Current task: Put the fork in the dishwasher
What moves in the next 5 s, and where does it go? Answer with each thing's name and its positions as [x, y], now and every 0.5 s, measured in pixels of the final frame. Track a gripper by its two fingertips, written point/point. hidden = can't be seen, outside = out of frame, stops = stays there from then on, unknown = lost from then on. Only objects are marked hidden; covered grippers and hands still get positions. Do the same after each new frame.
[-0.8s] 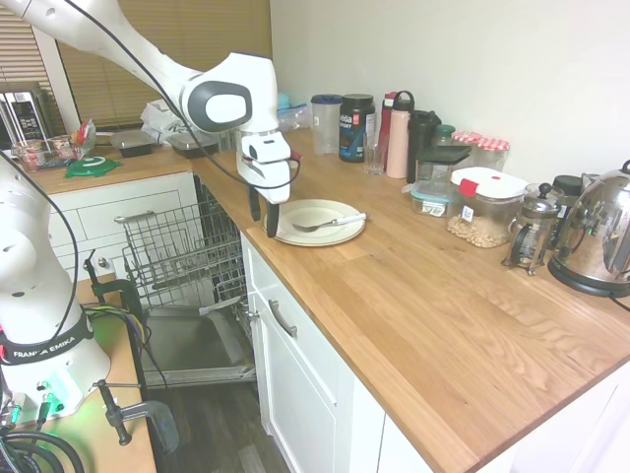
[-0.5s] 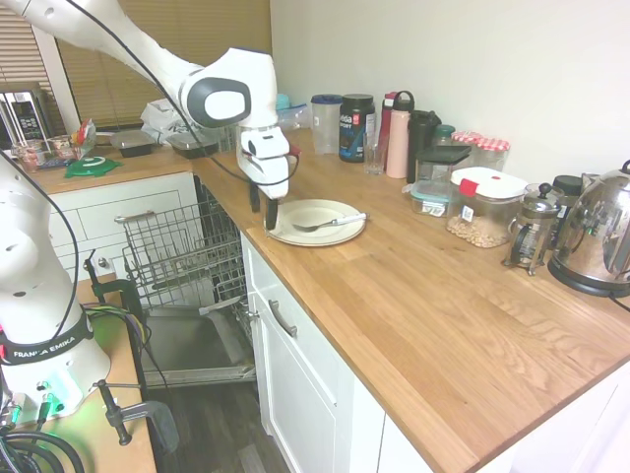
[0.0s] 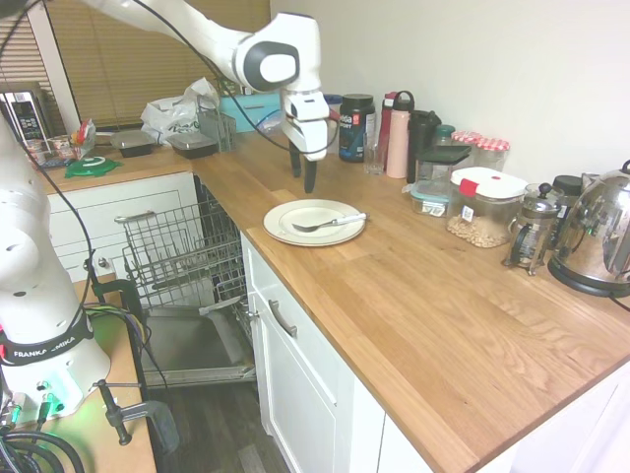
metal fork with white handle: [331, 223] [331, 223] [337, 225] [338, 223] [339, 222] [332, 206] [297, 170] [212, 149] [151, 142] [153, 174] [154, 195]
gripper: [306, 188]/[296, 174] [345, 225]/[337, 211] [349, 230]/[342, 215] [349, 230]/[345, 219] [349, 226]/[348, 222] [345, 218]/[344, 217] [303, 159]/[302, 159] [165, 113]/[165, 113] [158, 139]/[158, 139] [159, 178]/[159, 178] [159, 197]/[159, 197]

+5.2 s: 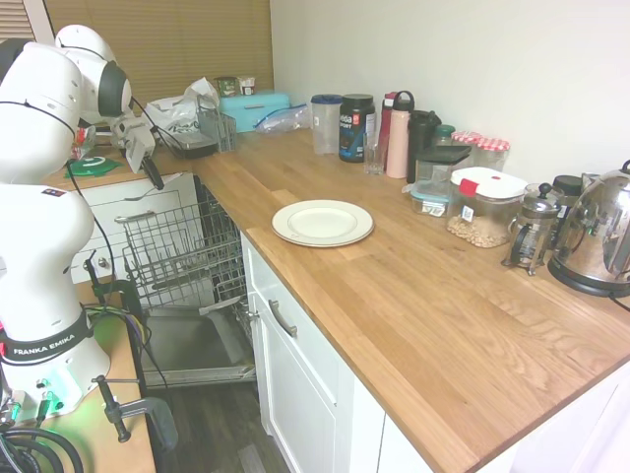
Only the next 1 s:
metal fork with white handle: [153, 189] [174, 240] [175, 263]
gripper: [159, 186]/[159, 186] [166, 182]/[164, 185] [178, 125]/[175, 130]

